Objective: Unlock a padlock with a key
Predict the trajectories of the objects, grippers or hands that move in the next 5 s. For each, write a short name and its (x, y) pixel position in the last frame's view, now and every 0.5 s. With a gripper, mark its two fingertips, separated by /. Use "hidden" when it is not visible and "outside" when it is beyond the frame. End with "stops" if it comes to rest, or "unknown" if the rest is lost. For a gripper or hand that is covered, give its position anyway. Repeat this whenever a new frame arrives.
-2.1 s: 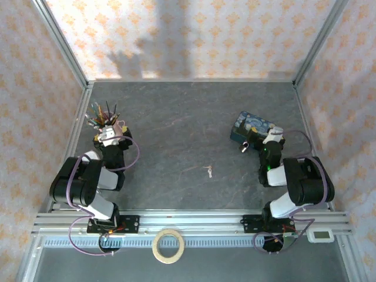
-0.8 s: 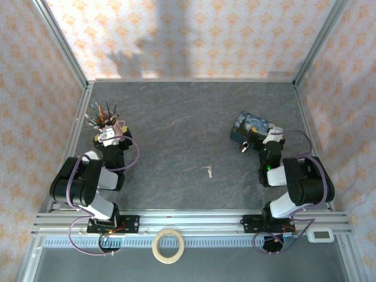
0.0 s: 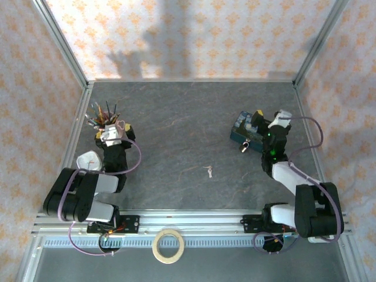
blue Starry Night tin box: (252, 132) (252, 132) (251, 131) (229, 126) (200, 121) (196, 121) stops
small dark padlock: (244, 147) (244, 147) (243, 146) (225, 142) (201, 137) (197, 137) stops
small silver keys on a ring: (209, 170) (209, 170) (209, 170) (209, 170) (209, 170) (209, 170) (209, 170) (209, 170) (209, 170) (209, 170) (205, 161)
robot's left gripper: (107, 126)/(129, 122) (127, 108)/(146, 104) (149, 119)/(165, 113) (157, 122)/(171, 115) (156, 122)/(170, 116) (157, 122)/(170, 115) (161, 123)/(173, 116) (163, 124)/(174, 116) stops
robot's right gripper: (256, 112)/(277, 115) (263, 116)/(282, 125) (254, 126)/(269, 134) (236, 123)/(248, 126) (201, 117)/(212, 117) (203, 115)/(215, 113) (195, 156)/(204, 152) (199, 166)/(207, 163) (200, 171)/(207, 168) (205, 170)/(207, 169) (203, 161)/(203, 161)

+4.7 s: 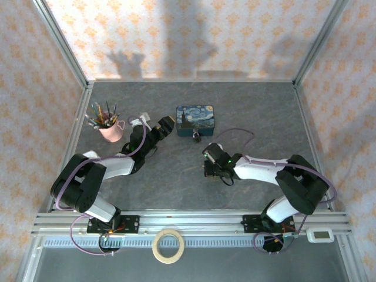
small silver keys on a ring: (209, 170) (203, 156) (199, 139) (197, 135) (194, 132) (194, 125) stops
robot's left gripper: (164, 125)/(175, 118) (167, 123)/(176, 116) (188, 130)/(193, 126) (191, 129)/(194, 126) (194, 127)/(194, 127) (195, 118)/(195, 118) (199, 119)/(199, 119) (200, 121)/(200, 121) (200, 120)/(200, 120) (184, 109)/(185, 114) (193, 117)/(194, 119)
robot's right gripper: (206, 169)/(206, 169) (203, 154)/(203, 154) (199, 136)/(199, 136) (194, 131)/(194, 131) (193, 130)/(193, 130) (209, 116)/(214, 114) (203, 124)/(204, 121) (197, 129)/(197, 127) (197, 127)/(197, 127) (198, 126)/(198, 126) (196, 129)/(196, 129)

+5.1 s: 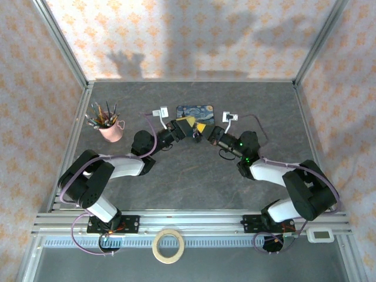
robot's left gripper: (195, 118)/(196, 121) (197, 120)/(197, 120) (199, 120)/(199, 120) (200, 121)/(200, 121) (200, 121)/(200, 121) (200, 120)/(200, 120) (188, 118)/(191, 118) (198, 123)/(199, 124) (200, 123)/(200, 123) stops

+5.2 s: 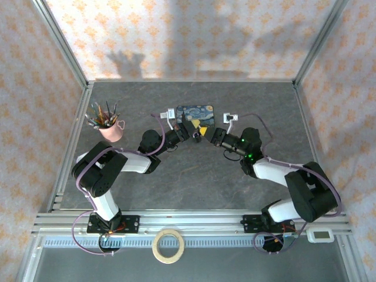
small silver keys on a ring: (200, 129) (203, 129) (211, 128) (221, 130) (221, 130) (219, 133) (213, 141) (207, 146) (204, 144) stops
robot's left gripper: (201, 123)/(201, 123) (201, 122)/(201, 122) (188, 127)/(193, 124) (192, 138)/(199, 137) (199, 134)/(205, 132) (202, 131)/(203, 131) (198, 132)/(199, 132) (200, 131)/(200, 130) stops
robot's right gripper: (199, 132)/(200, 131) (199, 131)/(199, 131) (211, 129)/(211, 129) (219, 131)/(219, 131) (219, 131)/(219, 131) (217, 133)/(217, 133) (211, 144)/(211, 144) (205, 145)/(205, 145) (202, 144)/(202, 144) stops

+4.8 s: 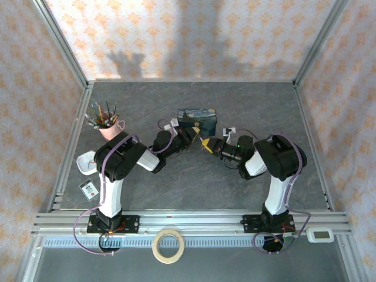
robot's right gripper: (201, 144)/(201, 144) (201, 143)/(201, 143) (199, 143)/(199, 143) (199, 143)/(199, 143) (198, 143)/(198, 143) (198, 142)/(198, 142) (198, 140)/(198, 140) (199, 139)/(199, 139) (200, 139)/(200, 139) (203, 135)/(203, 138) (203, 136)/(205, 139)

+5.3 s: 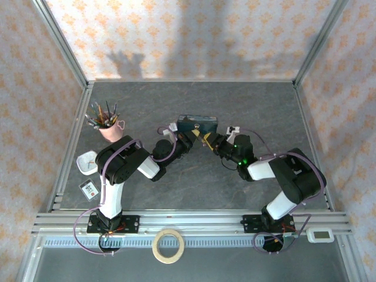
small dark padlock: (197, 133) (197, 133) (196, 132) (195, 136) (195, 140) (196, 144) (196, 146) (197, 148) (197, 149) (196, 139) (196, 127)
small silver keys on a ring: (203, 142) (203, 142) (201, 141) (200, 143) (200, 148) (200, 153) (200, 156) (201, 157) (201, 158) (199, 147) (199, 136)
robot's left gripper: (202, 133)/(202, 133) (202, 133)/(202, 133) (201, 132)/(201, 132) (197, 138)/(199, 134) (196, 140)/(198, 135) (195, 146)/(199, 140) (195, 151)/(199, 144) (201, 150)/(202, 148) (202, 149)/(202, 148) (201, 140)/(201, 140) (200, 123)/(200, 123)
robot's right gripper: (202, 138)/(204, 140) (201, 140)/(202, 141) (200, 139)/(200, 139) (199, 140)/(199, 140) (200, 144)/(200, 144) (199, 150)/(199, 150) (199, 155)/(199, 155) (200, 156)/(200, 156) (200, 155)/(200, 155) (198, 146)/(198, 146) (198, 129)/(198, 129)

